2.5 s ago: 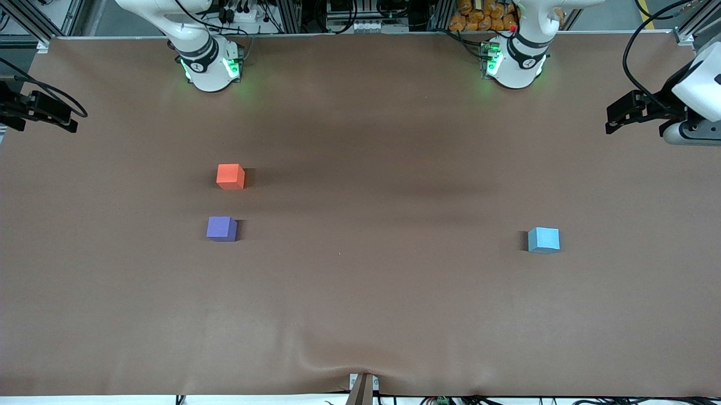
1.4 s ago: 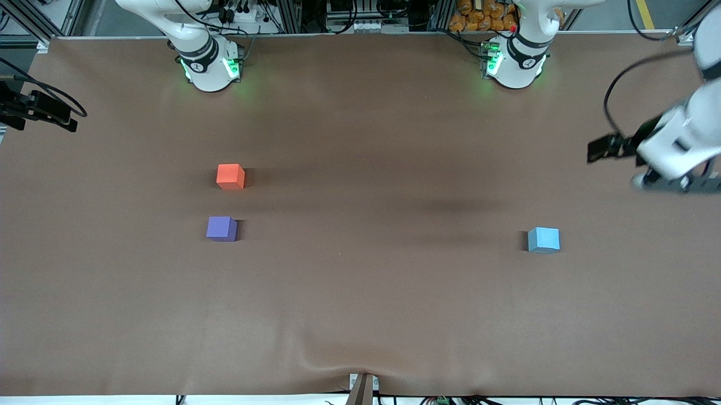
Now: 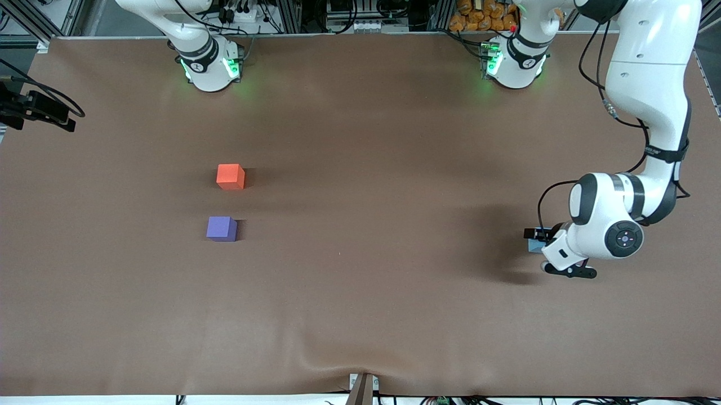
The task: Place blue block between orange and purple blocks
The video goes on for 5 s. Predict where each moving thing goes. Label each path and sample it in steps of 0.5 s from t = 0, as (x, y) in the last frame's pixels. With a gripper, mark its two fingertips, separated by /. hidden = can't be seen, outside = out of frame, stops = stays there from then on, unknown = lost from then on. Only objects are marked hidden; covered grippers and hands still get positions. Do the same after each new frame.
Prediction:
blue block: (544, 240) (551, 245) (558, 251) (533, 234) hidden hidden hidden (349, 188) stops
robot's left gripper: (531, 234)/(561, 237) (532, 237)/(552, 239) (545, 247)/(567, 248) (521, 226)/(544, 225) (424, 191)/(445, 191) (358, 181)/(377, 181) (341, 183)/(360, 183) (335, 175)/(365, 175) (417, 191)/(456, 184) (502, 192)/(544, 189) (563, 168)/(609, 168)
robot's right gripper: (25, 126)/(73, 128) (25, 126)/(73, 128) (25, 126)/(73, 128) (24, 125)/(71, 128) (24, 125)/(72, 127) (24, 125)/(72, 127) (24, 125)/(72, 127) (47, 134)/(93, 134) (150, 163)/(191, 154) (260, 172)/(296, 168) (319, 180)/(351, 177)

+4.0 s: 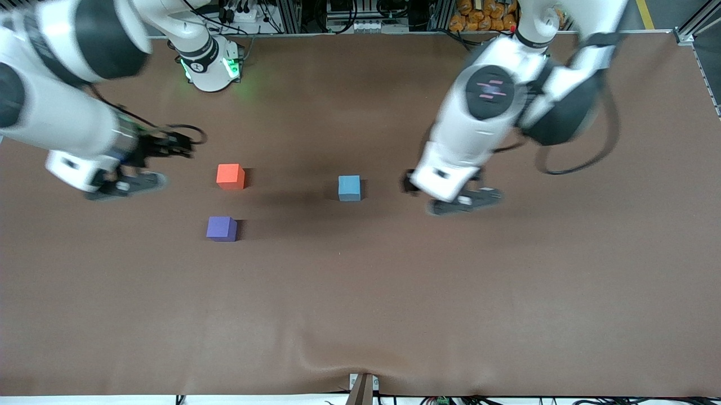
blue block: (349, 188) (349, 188) (349, 188) (343, 188) (303, 188) (264, 188) (226, 188) (217, 192) (220, 197) (224, 199) (227, 199)
robot's left gripper: (412, 191)/(451, 183) (499, 193)/(541, 189) (561, 169)/(607, 169) (608, 144)/(657, 144) (601, 140)/(648, 138) (612, 132)/(659, 129) (614, 128)/(663, 128) (615, 128)/(665, 133) (614, 131)/(663, 133) stops
robot's right gripper: (145, 162)/(186, 153) (256, 172)/(292, 168) (318, 180)/(350, 177) (337, 183)/(366, 181) (338, 187)/(361, 187) (283, 186)/(304, 187) (205, 185)/(224, 184) (202, 192)/(220, 191) (208, 194)/(226, 193) (212, 199)/(229, 198) (217, 201)/(234, 200)

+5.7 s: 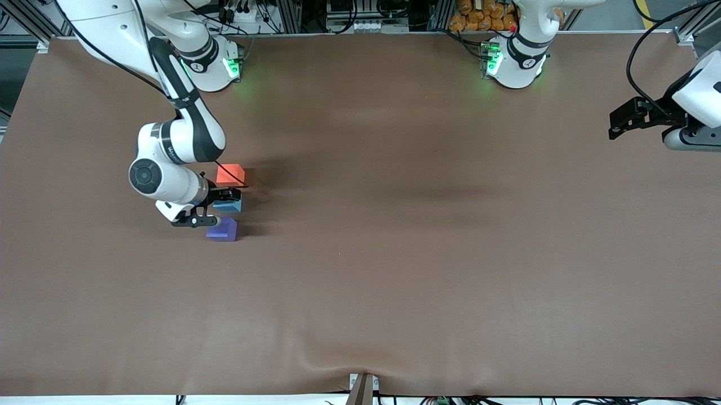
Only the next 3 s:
robot's right gripper: (212, 199)/(236, 198) (180, 203)/(213, 201) (103, 176)/(144, 173) (58, 134)/(107, 131) (44, 130)/(92, 129) (43, 127)/(92, 123) (39, 127)/(89, 124)

